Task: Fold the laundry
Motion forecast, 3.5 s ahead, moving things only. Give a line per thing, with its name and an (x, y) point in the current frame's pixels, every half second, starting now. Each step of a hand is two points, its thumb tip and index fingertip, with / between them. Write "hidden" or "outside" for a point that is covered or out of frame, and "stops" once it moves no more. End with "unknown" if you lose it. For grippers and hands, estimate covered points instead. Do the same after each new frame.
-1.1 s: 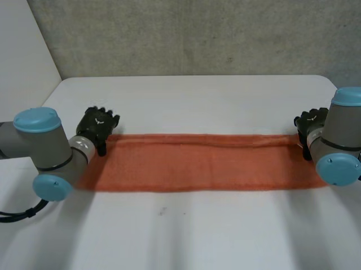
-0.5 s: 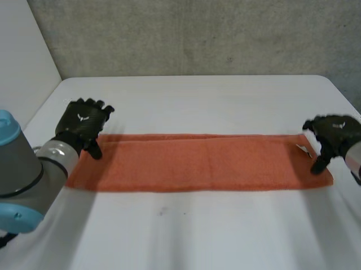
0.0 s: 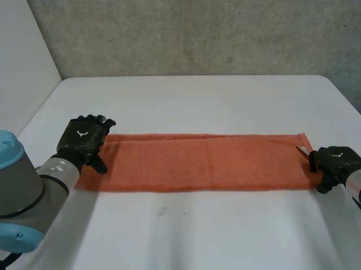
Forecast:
orange towel: (200, 163) (228, 166) (230, 168) (209, 168) (205, 168) (196, 168) (187, 169) (182, 169)
left robot hand: (104, 172)/(115, 123) (103, 172)/(113, 123) (102, 172)/(113, 123) (103, 172)/(113, 123) (112, 175)/(122, 126) (131, 178)/(140, 131) (151, 182)/(157, 136) (162, 184)/(168, 140)
right robot hand: (320, 190)/(313, 170) (332, 151)/(324, 133) (271, 153)/(258, 132) (209, 191)/(192, 167) (260, 191)/(249, 165) (237, 189)/(227, 157) (215, 187)/(204, 148) (201, 185)/(191, 143)

